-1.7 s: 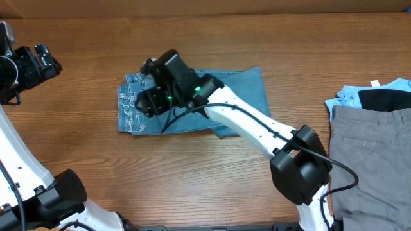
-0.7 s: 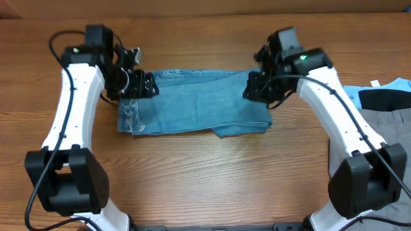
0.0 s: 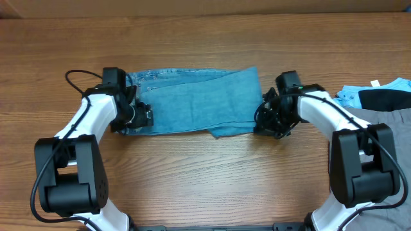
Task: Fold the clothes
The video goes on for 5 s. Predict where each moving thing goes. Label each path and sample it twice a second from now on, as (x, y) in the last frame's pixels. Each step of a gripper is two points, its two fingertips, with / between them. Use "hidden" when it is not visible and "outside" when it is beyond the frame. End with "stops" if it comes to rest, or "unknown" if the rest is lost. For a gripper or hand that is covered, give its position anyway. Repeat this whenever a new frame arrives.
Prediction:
blue denim jeans: (195, 103) (187, 104) (186, 105) (188, 107) stops
robot's left gripper: (127, 125)/(151, 120) (120, 121)/(141, 111) (135, 98)/(159, 92) (151, 111)/(171, 108) (156, 124)/(156, 124) (179, 104)/(179, 104) (141, 129)/(145, 128) (123, 106)/(149, 100) (132, 120)/(152, 116) (137, 108)/(137, 108) (115, 107)/(139, 103)
robot's right gripper: (254, 132)/(257, 133) (240, 87)/(242, 88) (207, 121)/(208, 121) (213, 125)/(213, 125) stops

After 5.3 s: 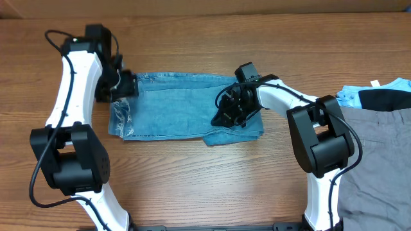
blue denim jeans: (188, 107) (188, 107) (188, 107) (188, 107) (188, 107) (190, 108) (188, 108) (180, 108) stops
robot's left gripper: (116, 100)/(138, 96) (167, 94)/(167, 94) (160, 127)/(160, 127) (110, 107)/(111, 106) (158, 92)/(160, 91) (173, 112)/(173, 112) (155, 121)/(155, 121) (143, 124)/(146, 122) (121, 93)/(133, 89) (80, 102)/(106, 89) (99, 111)/(122, 104)
robot's right gripper: (213, 124)/(213, 125) (213, 124)/(213, 125) (213, 124)/(213, 125) (213, 125)/(213, 125) (216, 102)/(217, 102) (220, 99)/(220, 99) (237, 98)/(237, 98) (254, 97)/(257, 102) (253, 98)/(260, 104) (242, 96)/(252, 99) (238, 102)/(248, 104)

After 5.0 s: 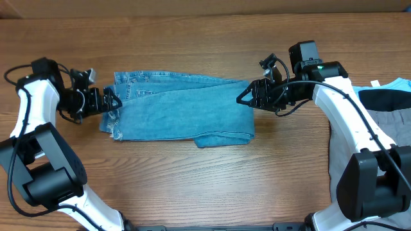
blue denim jeans: (180, 108) (180, 108) (185, 108) (186, 109) (174, 109) (163, 109) (164, 110) (167, 111) (169, 111) (169, 108) (171, 107)
robot's left gripper: (99, 111)/(122, 104) (106, 118)/(128, 112) (125, 117)/(128, 116) (113, 108)/(113, 108) (84, 79)/(84, 79) (145, 76)/(145, 76) (195, 103)/(195, 103) (184, 106)/(203, 108) (133, 76)/(163, 73) (127, 92)/(154, 89) (118, 100)/(146, 95)
robot's right gripper: (238, 102)/(248, 104) (238, 102)/(248, 104) (238, 102)/(248, 104) (238, 102)/(248, 104) (238, 101)/(248, 105) (238, 101)/(248, 104) (238, 101)/(248, 104) (238, 101)/(248, 104) (227, 88)/(235, 89) (191, 101)/(207, 95) (187, 104)/(195, 102)

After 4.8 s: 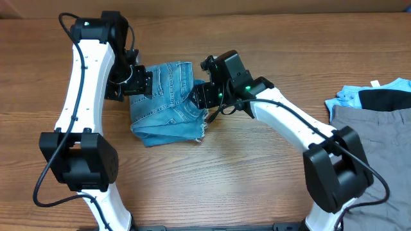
blue denim jeans: (168, 106) (175, 110) (181, 114) (186, 117) (187, 118) (187, 120) (188, 123) (188, 125) (188, 125) (189, 127) (191, 131)
robot's left gripper: (123, 100)/(150, 96) (113, 100)/(142, 95) (116, 99)/(144, 95) (136, 113)/(156, 110) (161, 111)/(162, 111) (174, 138)/(174, 138) (171, 145)/(171, 145) (161, 127)/(165, 126) (158, 94)/(158, 94) (161, 134)/(161, 134) (161, 141)/(163, 141)
robot's right gripper: (190, 98)/(206, 94) (188, 110)/(188, 110) (213, 120)/(213, 120) (221, 141)/(228, 142) (223, 107)/(225, 107) (209, 125)/(209, 125) (210, 147)/(210, 147) (230, 132)/(230, 132) (200, 77)/(201, 77) (190, 119)/(190, 119) (212, 121)/(212, 121)

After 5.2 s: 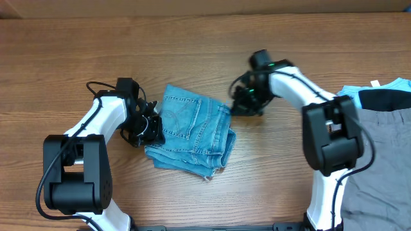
blue denim jeans: (191, 131) (191, 131) (191, 131) (193, 130) (196, 129) (196, 129) (196, 123) (197, 111) (198, 106) (198, 105) (200, 110)
robot's left gripper: (161, 142)/(163, 141) (159, 118)/(162, 117) (156, 103)/(164, 101) (154, 105)/(162, 104) (153, 107)/(167, 106) (154, 105)/(169, 105) (154, 105)/(169, 105) (153, 106)/(169, 106) (162, 97)/(162, 97) (164, 107)/(164, 107) (160, 109)/(171, 109)
robot's right gripper: (231, 114)/(231, 114) (232, 106)/(233, 106) (206, 145)/(206, 145) (219, 146)/(219, 146) (238, 111)/(238, 112) (233, 134)/(245, 149) (217, 155)/(220, 157) (231, 103)/(242, 111) (211, 105)/(214, 106) (195, 135)/(195, 135) (210, 146)/(210, 146)

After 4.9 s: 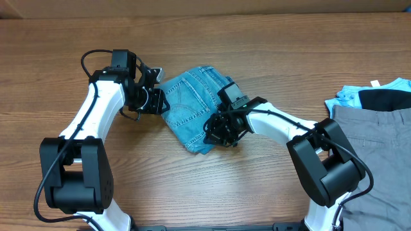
blue denim jeans: (200, 108) (199, 116) (204, 116) (205, 119) stops
robot's left gripper: (161, 107)/(169, 107) (165, 101)/(167, 101) (172, 117)/(173, 117) (162, 118)/(162, 118) (156, 118)/(161, 118) (147, 100)/(171, 99) (148, 103)/(171, 102) (147, 105)/(172, 104) (148, 105)/(172, 106) (166, 115)/(180, 116) (158, 107)/(181, 110)
robot's right gripper: (206, 143)/(206, 143) (216, 126)/(216, 126) (198, 134)/(198, 134) (207, 155)/(207, 155) (213, 153)/(213, 153) (214, 130)/(214, 130) (224, 154)/(225, 154) (242, 137)/(242, 137) (224, 121)/(224, 121) (244, 98)/(250, 101) (229, 117)/(229, 117)

